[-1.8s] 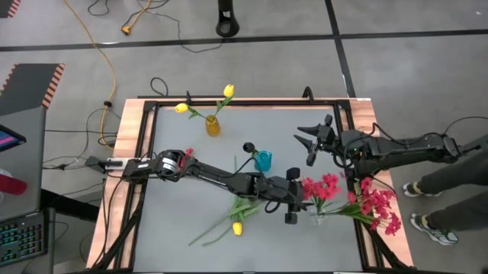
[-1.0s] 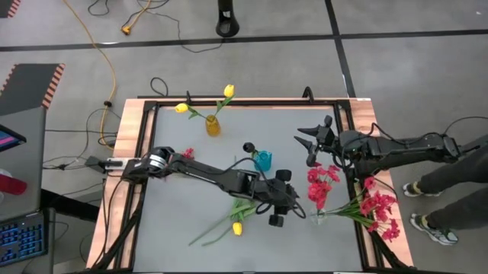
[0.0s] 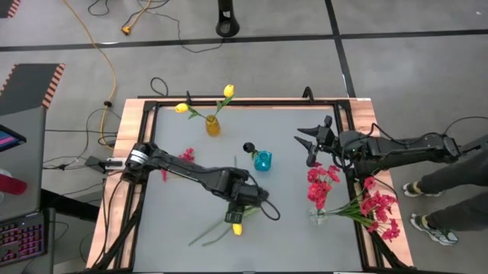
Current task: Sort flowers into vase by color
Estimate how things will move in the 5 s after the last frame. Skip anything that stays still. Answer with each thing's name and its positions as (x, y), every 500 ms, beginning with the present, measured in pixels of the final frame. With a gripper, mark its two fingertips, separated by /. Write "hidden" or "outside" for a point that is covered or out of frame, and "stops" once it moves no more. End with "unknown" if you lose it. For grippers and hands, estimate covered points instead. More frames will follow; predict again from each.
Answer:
black tulip: (227, 215) (227, 215) (227, 215) (227, 215) (227, 215) (227, 217) (227, 216) (231, 205) (244, 189) (257, 184) (264, 174)
robot's left gripper: (243, 196)/(242, 204) (233, 200)/(235, 207) (233, 208)/(234, 214) (227, 206)/(228, 213) (229, 209)/(231, 216) (231, 213)/(232, 220) (229, 213)/(230, 216) (231, 212)/(231, 212) (250, 186)/(250, 186) (266, 179)/(266, 179) (270, 167)/(270, 167)

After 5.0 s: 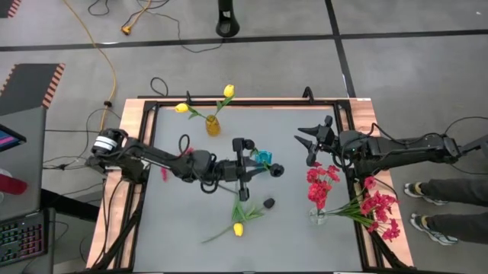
black tulip: (264, 174) (268, 162) (271, 154) (273, 145) (270, 138) (274, 142) stops
black tulip: (255, 152) (258, 147) (261, 145) (260, 145) (261, 142) stops
robot's left gripper: (270, 167)/(270, 167) (275, 159)/(275, 160) (276, 152)/(276, 152) (274, 145)/(274, 145) (272, 139)/(272, 140) (270, 143)/(273, 150) (272, 161)/(273, 169) (256, 191)/(256, 199) (240, 196)/(236, 202) (240, 199)/(235, 204) (237, 200)/(233, 205)

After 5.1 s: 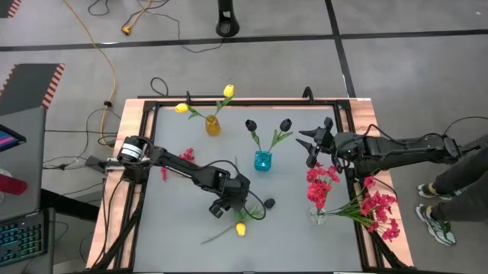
black tulip: (240, 220) (244, 219) (252, 214) stops
yellow tulip: (239, 201) (241, 201) (244, 197) (241, 190) (228, 171) (216, 152) (205, 131) (207, 114) (207, 110) (208, 112) (209, 113)
robot's left gripper: (239, 201)/(234, 206) (243, 200)/(239, 205) (241, 202)/(241, 202) (246, 194)/(246, 194) (248, 175)/(248, 175) (230, 146)/(230, 146) (212, 122)/(212, 122) (209, 106)/(209, 106) (209, 104)/(209, 104) (208, 103)/(208, 104) (206, 104)/(210, 108)

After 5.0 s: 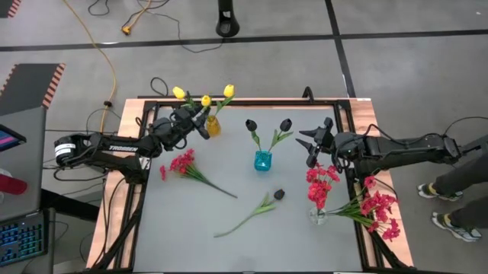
red flower bunch: (194, 173) (194, 173) (194, 173) (194, 173) (194, 173) (194, 173) (194, 173) (194, 173) (194, 173) (199, 174) (214, 174)
robot's left gripper: (206, 104)/(210, 108) (214, 111)/(217, 117) (210, 111)/(214, 117) (202, 128)/(205, 135) (203, 160)/(205, 162) (193, 182)/(198, 176) (198, 182)/(203, 176) (198, 179)/(202, 172) (198, 177)/(200, 175) (202, 178)/(202, 178) (217, 181)/(217, 181)

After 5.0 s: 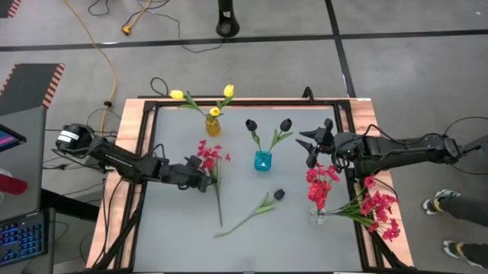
red flower bunch: (214, 174) (224, 173) (248, 188) (282, 211) (305, 218) (308, 211) (310, 204) stops
robot's left gripper: (217, 181)/(217, 181) (224, 177)/(224, 177) (254, 194)/(254, 194) (293, 214)/(293, 214) (311, 218)/(310, 218) (312, 208)/(312, 208) (315, 207)/(315, 208) (315, 200)/(315, 206) (311, 197)/(311, 206) (301, 195)/(300, 207) (287, 194)/(285, 206)
robot's right gripper: (296, 140)/(300, 133) (295, 144)/(298, 137) (295, 144)/(298, 138) (295, 144)/(298, 138) (295, 144)/(298, 138) (295, 144)/(298, 138) (295, 144)/(298, 138) (295, 144)/(298, 138) (299, 140)/(302, 134) (304, 139)/(306, 132) (312, 142)/(313, 134)

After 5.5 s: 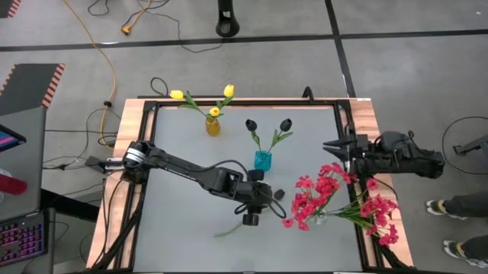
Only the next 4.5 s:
black tulip: (253, 214) (253, 214) (253, 214) (253, 214) (253, 214) (252, 211) (258, 202) (271, 183) (270, 164) (262, 149)
robot's left gripper: (267, 197)/(266, 206) (259, 193)/(260, 200) (261, 202)/(263, 209) (262, 201)/(263, 208) (260, 206)/(262, 213) (261, 206)/(261, 207) (267, 199)/(267, 199) (274, 181)/(274, 181) (271, 165)/(271, 165) (264, 147)/(264, 147)
robot's right gripper: (323, 148)/(323, 144) (315, 153)/(315, 153) (310, 161)/(310, 160) stops

